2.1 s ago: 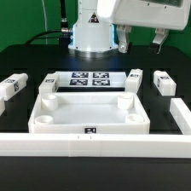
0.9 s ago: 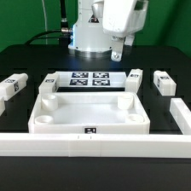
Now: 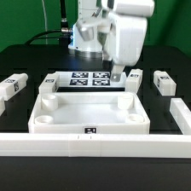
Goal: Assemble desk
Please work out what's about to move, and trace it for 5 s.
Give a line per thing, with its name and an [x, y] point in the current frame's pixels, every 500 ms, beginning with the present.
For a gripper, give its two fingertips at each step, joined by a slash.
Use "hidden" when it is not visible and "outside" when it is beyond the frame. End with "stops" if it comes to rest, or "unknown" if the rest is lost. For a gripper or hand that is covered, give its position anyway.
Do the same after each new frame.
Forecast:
white square tabletop: [89, 113] [89, 113] [89, 113] [92, 113] [96, 114] [107, 115] [120, 117] [122, 117] stops
gripper: [111, 83]/[104, 73] [106, 91]/[99, 79] [108, 107]/[101, 93] [106, 102]/[103, 98] [105, 101]/[104, 99] [118, 101]/[118, 100] [139, 105]/[139, 104] [139, 107]/[138, 102] [142, 93]/[139, 82] [145, 85]/[143, 76] [145, 79]/[153, 72]

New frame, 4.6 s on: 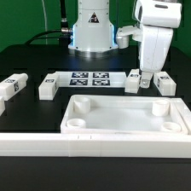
white table leg with tags: [164, 83] [164, 83] [164, 83] [164, 83] [164, 83] [164, 83] [164, 83] [164, 83] [164, 83] [164, 83] [164, 76]
gripper: [145, 85]/[143, 76] [147, 79]/[157, 72] [145, 77]/[166, 73] [150, 75]/[177, 74] [155, 77]/[182, 76] [153, 76]/[180, 75] [154, 76]/[181, 74] [155, 82]/[181, 80] [153, 88]/[177, 86] [158, 88]/[173, 86] [161, 83]/[172, 82]

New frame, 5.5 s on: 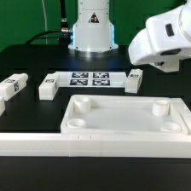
white table leg with tags: [164, 60] [167, 64] [171, 61] [176, 60] [178, 54] [182, 57] [186, 61] [184, 76] [182, 88] [180, 91] [178, 94]
gripper: [161, 63]/[173, 61] [164, 66]/[177, 64] [168, 59]/[182, 58] [172, 56]/[187, 54] [176, 43]/outside [178, 47]/outside [185, 43]/outside [180, 67]/outside [178, 70]/outside [175, 73]/outside [174, 79]/[189, 78]

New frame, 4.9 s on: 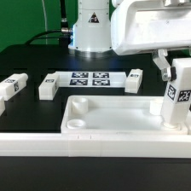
gripper: [174, 79]/[189, 77] [176, 80]/outside [173, 81]/outside [164, 77]/outside [166, 68]/outside [164, 74]/outside [165, 80]/outside [173, 79]/[189, 75] [173, 78]/[189, 76] [172, 77]/outside [174, 76]/[189, 80]

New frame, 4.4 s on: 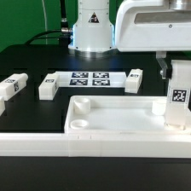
gripper: [172, 78]/outside [173, 76]/[189, 80] [171, 75]/outside [168, 75]/outside [169, 80]/outside [170, 84]/outside [178, 82]/[189, 77] [175, 81]/outside [171, 80]/[189, 81] [171, 80]/[189, 82] [175, 78]/[189, 83]

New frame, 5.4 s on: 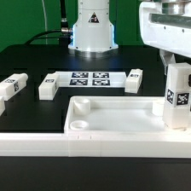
gripper: [177, 78]/[189, 83] [169, 76]/outside [164, 78]/outside [165, 80]/outside [172, 81]/outside [171, 80]/[189, 79] [170, 80]/[189, 81] [170, 79]/[187, 82] [176, 79]/[188, 83] [182, 79]/[189, 84] [173, 77]/outside

